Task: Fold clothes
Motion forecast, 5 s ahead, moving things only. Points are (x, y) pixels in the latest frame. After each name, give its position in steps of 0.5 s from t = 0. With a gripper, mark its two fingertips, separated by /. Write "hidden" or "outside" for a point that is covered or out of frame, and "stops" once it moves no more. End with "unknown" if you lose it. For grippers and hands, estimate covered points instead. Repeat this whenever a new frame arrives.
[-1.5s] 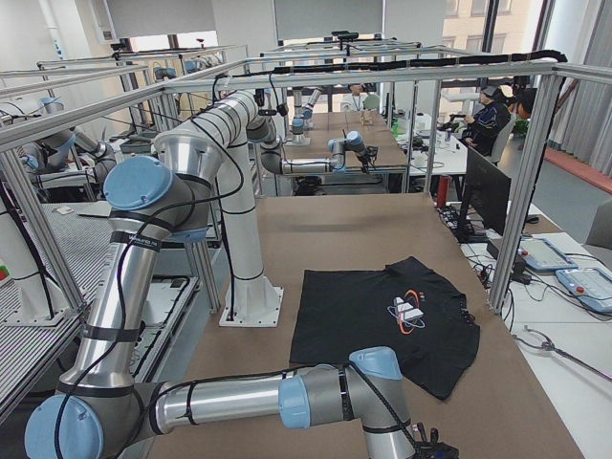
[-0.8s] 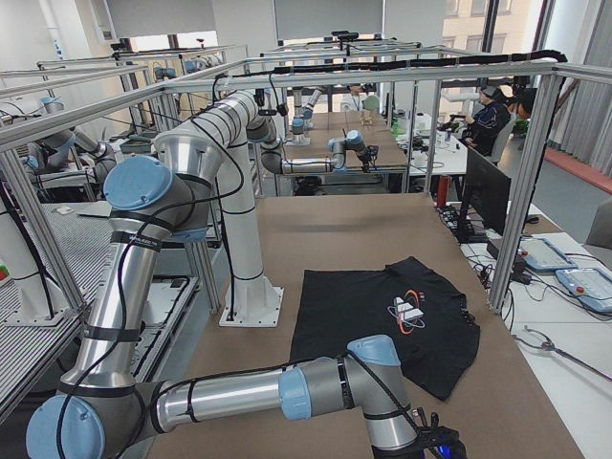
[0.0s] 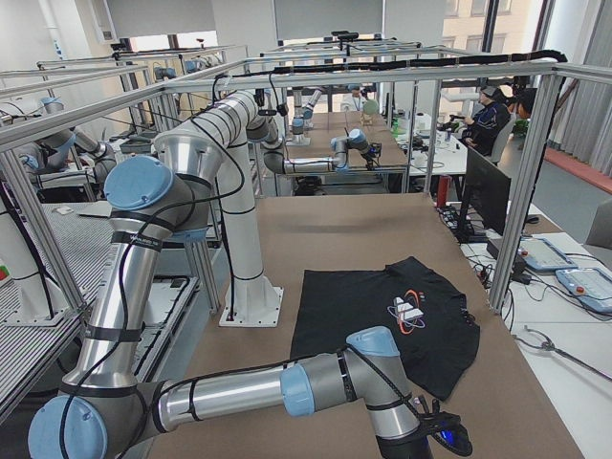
left gripper: (368, 170)/(373, 170) (381, 183)/(385, 183) (393, 197)/(396, 195) (406, 210)/(408, 208) (412, 231)/(415, 229) (414, 244)/(417, 242) (412, 250)/(415, 248) (410, 255)/(413, 253) (410, 257)/(412, 255) (412, 258)/(414, 257) (413, 268)/(415, 267)
right gripper: outside outside outside (478, 452)/(476, 447) (467, 428)/(465, 422) (461, 413)/(459, 408) stops

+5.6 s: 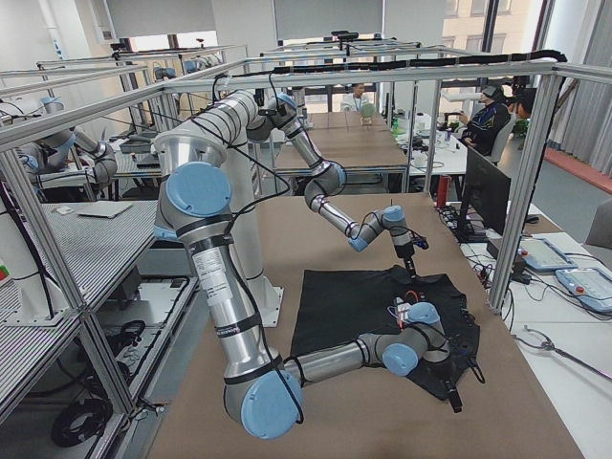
left gripper: (414, 279)/(416, 278) (417, 281)/(419, 280) (421, 283)/(423, 282) (423, 285)/(426, 283) (423, 284)/(426, 283) (423, 282)/(426, 280) (424, 279)/(427, 277) (424, 275)/(427, 273) (424, 271)/(427, 269) (420, 270)/(422, 268) (397, 272)/(399, 270)
right gripper: (458, 412)/(456, 407) (455, 409)/(454, 405) (453, 407)/(451, 402) (450, 404)/(449, 400) (446, 400)/(444, 397) (444, 379)/(442, 377) (440, 357)/(438, 355) (430, 330)/(428, 328) (421, 307)/(420, 305) (415, 309)/(414, 304) (389, 320)/(389, 315)

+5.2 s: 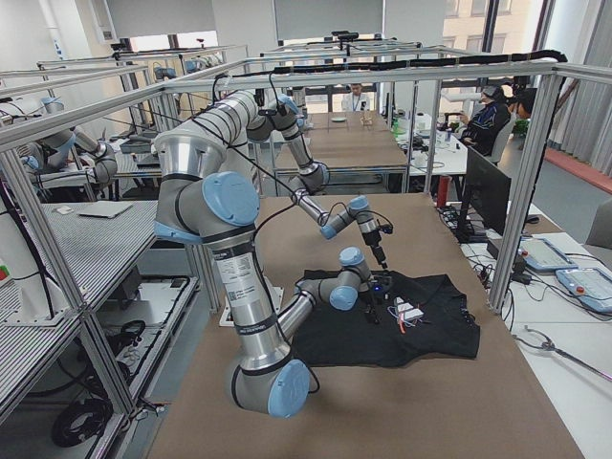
left gripper: (385, 273)/(388, 271) (351, 272)/(354, 270) (318, 272)/(322, 269) (309, 272)/(313, 270) (306, 271)/(310, 269) (304, 270)/(307, 268) (304, 270)/(307, 268) (304, 270)/(306, 268) (306, 267)/(308, 266) (311, 258)/(313, 257) (319, 248)/(321, 247)
right gripper: (376, 325)/(377, 320) (341, 336)/(343, 331) (308, 346)/(312, 342) (303, 351)/(308, 347) (303, 351)/(308, 347) (302, 352)/(307, 349) (297, 358)/(300, 355) (292, 364)/(294, 362) (290, 362)/(292, 360) (292, 345)/(294, 343) (299, 328)/(301, 326)

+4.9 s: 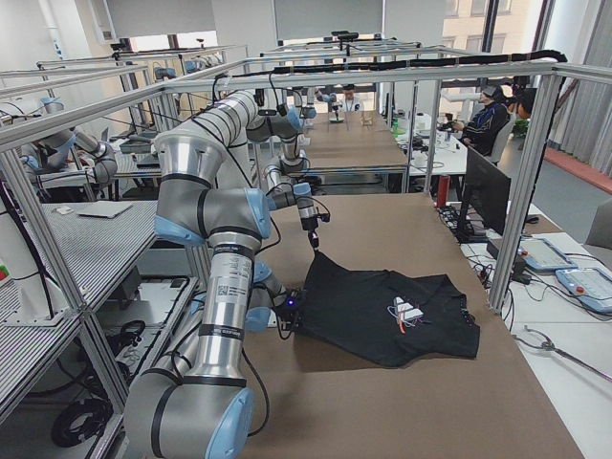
black printed t-shirt: (385, 314) (393, 312) (355, 309) (327, 307) (332, 310) (338, 313) (342, 315) (347, 316) stops
left gripper: (316, 251)/(318, 251) (332, 236)/(334, 235) (309, 222)/(311, 222) (299, 217)/(301, 217) (327, 228)/(329, 228) (354, 239)/(356, 238) (377, 248)/(379, 247) (386, 252)/(390, 250) (392, 256)/(396, 254) (374, 260)/(377, 258) (354, 263)/(357, 261)
right gripper: (294, 332)/(295, 330) (316, 314)/(318, 312) (282, 300)/(284, 298) (263, 297)/(265, 295) (292, 311)/(293, 309) (321, 325)/(322, 323) (344, 338)/(345, 335) (353, 346)/(355, 342) (361, 352)/(364, 348) (361, 348)/(363, 344) (361, 347)/(363, 343)

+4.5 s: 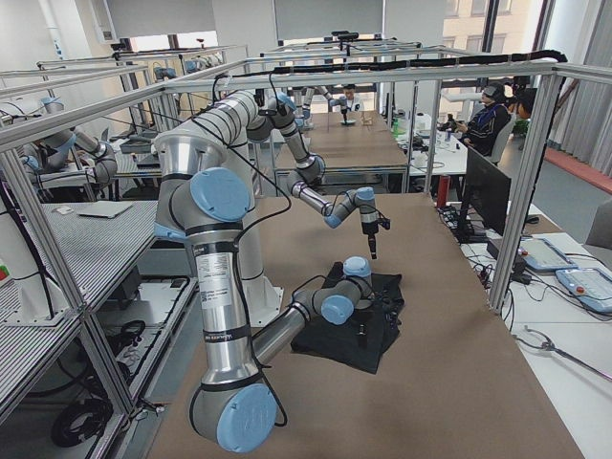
black printed t-shirt: (350, 317) (350, 317) (350, 317) (350, 317) (353, 316) (356, 313) (364, 311) (382, 311) (391, 313) (398, 315) (398, 315)
left gripper: (373, 260)/(376, 258) (354, 263)/(356, 261) (348, 264)/(350, 262) (342, 265)/(344, 264) (346, 262)/(348, 261) (350, 259)/(352, 258) (368, 259)/(370, 258) (409, 263)/(411, 262) (429, 264)/(432, 262) (444, 263)/(447, 261) (438, 257)/(441, 255)

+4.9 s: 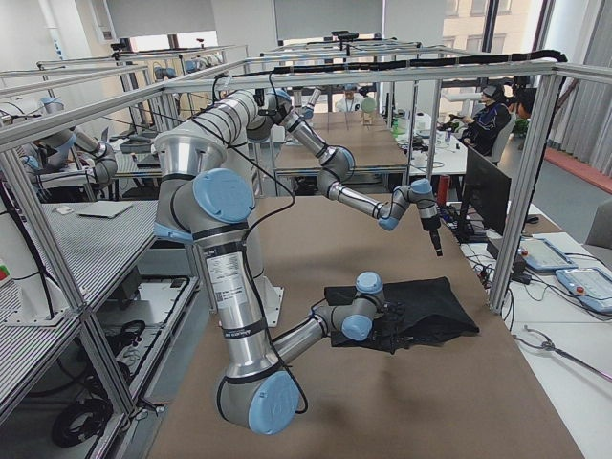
left gripper: (439, 257)/(442, 255) (437, 257)/(440, 255) (436, 258)/(439, 256) (435, 258)/(438, 256) (432, 259)/(435, 257) (428, 260)/(431, 258) (402, 263)/(405, 261) (368, 266)/(373, 264) (341, 271)/(346, 269) (324, 278)/(329, 276) (315, 283)/(320, 281)
right gripper: (375, 351)/(378, 347) (360, 352)/(363, 348) (351, 351)/(353, 347) (345, 349)/(347, 347) (335, 347)/(337, 345) (322, 345)/(324, 343) (319, 344)/(321, 342) stops

